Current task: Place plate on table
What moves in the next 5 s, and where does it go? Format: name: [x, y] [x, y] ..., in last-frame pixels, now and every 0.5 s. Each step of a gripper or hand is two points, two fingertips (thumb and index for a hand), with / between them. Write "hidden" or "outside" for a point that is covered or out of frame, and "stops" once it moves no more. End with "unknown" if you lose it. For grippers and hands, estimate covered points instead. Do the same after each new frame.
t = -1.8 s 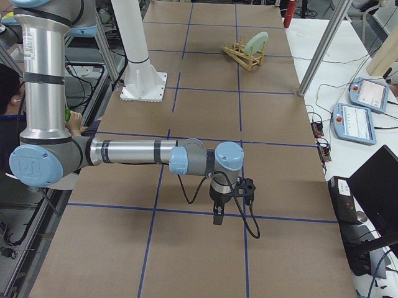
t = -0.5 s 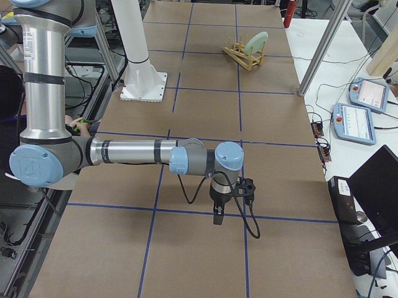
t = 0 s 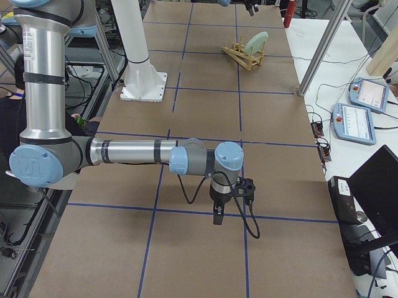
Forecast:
right gripper: [252, 16]/[257, 11] [253, 27]/[259, 22] [254, 35]/[260, 29] [256, 35]/[260, 31] stops
human hand: [74, 117]/[79, 115] outside outside outside [76, 127]/[84, 124] [76, 127]/[83, 125] [75, 128]/[80, 127] stops

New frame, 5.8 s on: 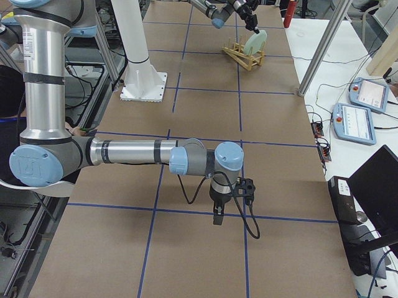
pale green plate: [255, 43] [255, 39] [255, 32] [254, 20] [251, 12] [239, 30] [228, 47] [223, 61] [219, 69] [218, 72] [217, 72]
right gripper: [257, 34]/[259, 32] [257, 29]/[259, 28] [257, 26]/[259, 25] outside outside outside [226, 50]/[227, 48] [217, 67]/[218, 65] [212, 76]/[214, 73] [216, 70]/[219, 65] [227, 53]/[232, 47]

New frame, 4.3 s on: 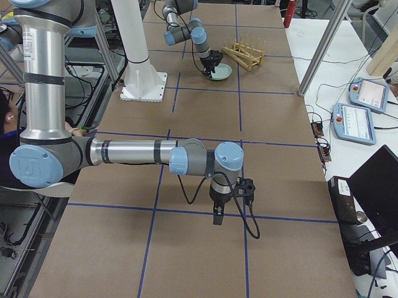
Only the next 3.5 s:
right gripper: [210, 78]/[213, 73] [222, 61]/[226, 56] [229, 50]/[234, 44] outside outside outside outside outside

